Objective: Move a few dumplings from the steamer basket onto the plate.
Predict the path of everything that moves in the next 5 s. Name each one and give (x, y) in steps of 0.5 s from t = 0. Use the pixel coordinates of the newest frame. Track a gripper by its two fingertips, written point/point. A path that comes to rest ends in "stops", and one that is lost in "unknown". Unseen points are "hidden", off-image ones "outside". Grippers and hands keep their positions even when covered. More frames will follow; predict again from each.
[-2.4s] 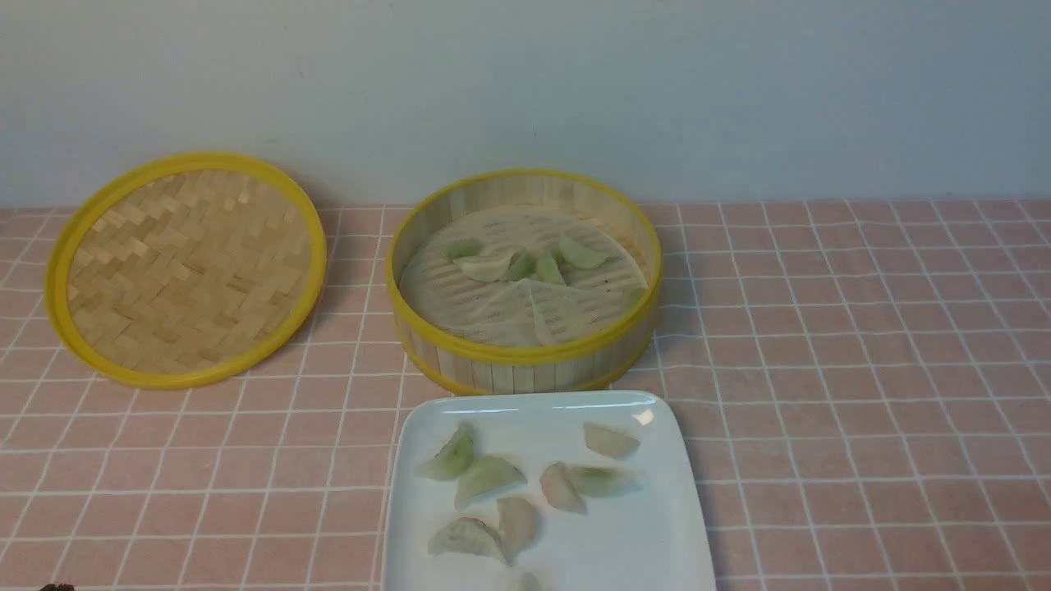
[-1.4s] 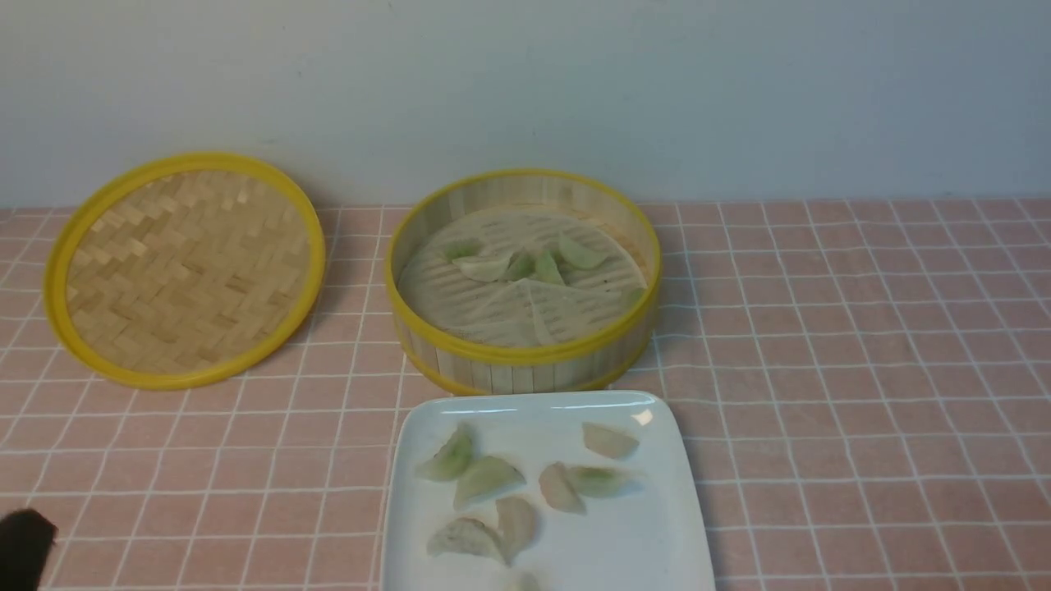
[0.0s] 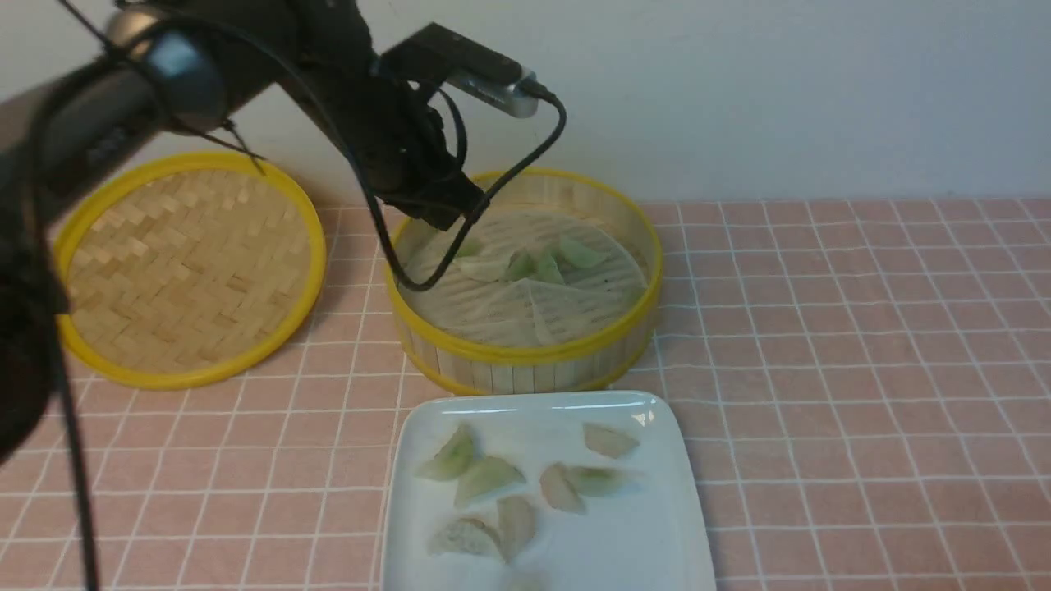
pale white dumpling: (486, 268) (486, 268) (486, 268) (486, 268) (486, 268) hidden hidden hidden hidden (520, 438) (523, 438)
robot's left gripper: (449, 218)/(449, 218) (475, 227)/(502, 245) (482, 248)/(506, 267) (493, 253)/(501, 257) (470, 252)/(482, 262) (466, 268)/(487, 286) (475, 206)/(497, 217) (451, 417)/(476, 432) (506, 408)/(545, 436) (465, 204)/(466, 205) (451, 226)/(480, 247)

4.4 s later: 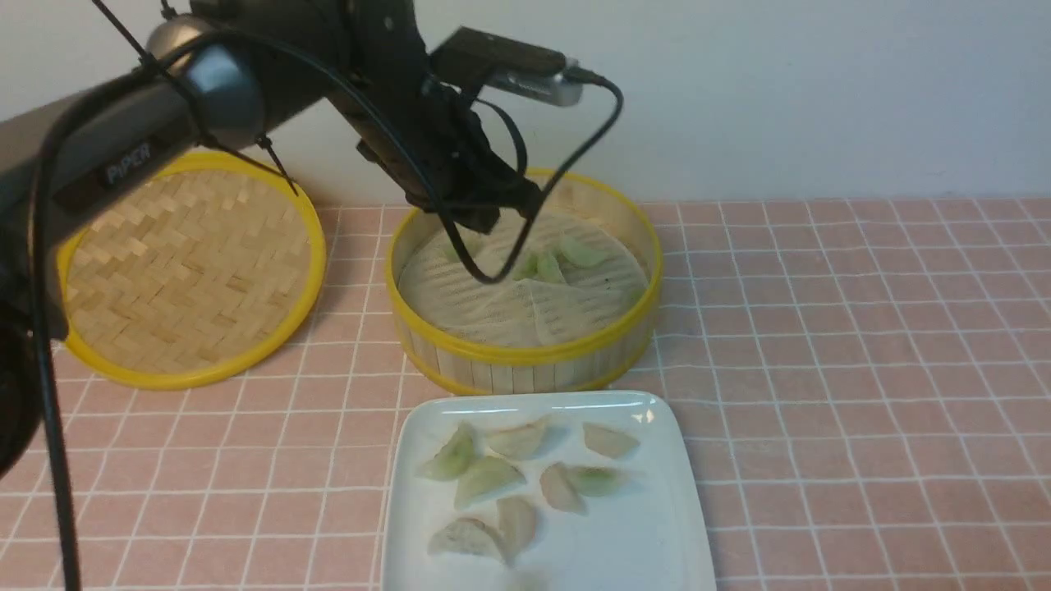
light green dumpling: (463, 250) hidden hidden (450, 181) hidden (583, 575) stops
robot's left gripper: (485, 227)/(495, 231) (459, 226)/(479, 240) (457, 246)/(475, 257) (448, 170)/(463, 177) (540, 471)/(556, 484) (585, 535)/(623, 575) (555, 376)/(556, 376) (427, 279)/(427, 279) (112, 324)/(112, 324) outside outside

